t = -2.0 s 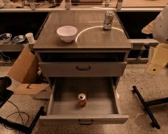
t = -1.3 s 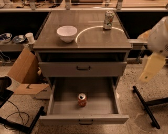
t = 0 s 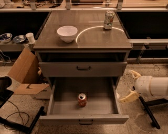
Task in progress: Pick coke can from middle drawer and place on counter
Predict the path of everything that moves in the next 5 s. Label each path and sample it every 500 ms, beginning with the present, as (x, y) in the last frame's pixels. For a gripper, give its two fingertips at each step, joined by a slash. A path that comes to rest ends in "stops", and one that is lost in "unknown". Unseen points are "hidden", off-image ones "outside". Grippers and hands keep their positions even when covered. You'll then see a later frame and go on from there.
red coke can: (82, 100) (82, 100) (82, 100) (82, 100) (82, 100) (82, 100) (82, 99) (87, 96) (101, 87) (111, 64) (112, 40)
robot gripper with yellow fingers: (118, 101)/(130, 71) (116, 101)/(129, 72) (105, 102)/(117, 75) (93, 103)/(102, 80) (83, 104)/(91, 85) (76, 104)/(83, 89) (76, 101)/(80, 92) (81, 98)/(85, 89) (96, 89)/(99, 79) (105, 65)/(108, 55) (106, 41)/(109, 29)

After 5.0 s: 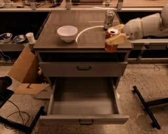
red coke can: (112, 40) (104, 14) (99, 6) (93, 5) (79, 4) (73, 13) (73, 18) (73, 18) (73, 18) (73, 19) (74, 21)
robot gripper with yellow fingers: (106, 41)/(109, 29) (97, 13)/(101, 5) (91, 3)/(97, 0) (86, 1)/(91, 0) (72, 1)/(77, 0) (66, 10)/(71, 3) (66, 15)/(71, 9) (66, 16)/(71, 10) (65, 16)/(71, 10) (65, 17)/(73, 10) (62, 18)/(76, 9)

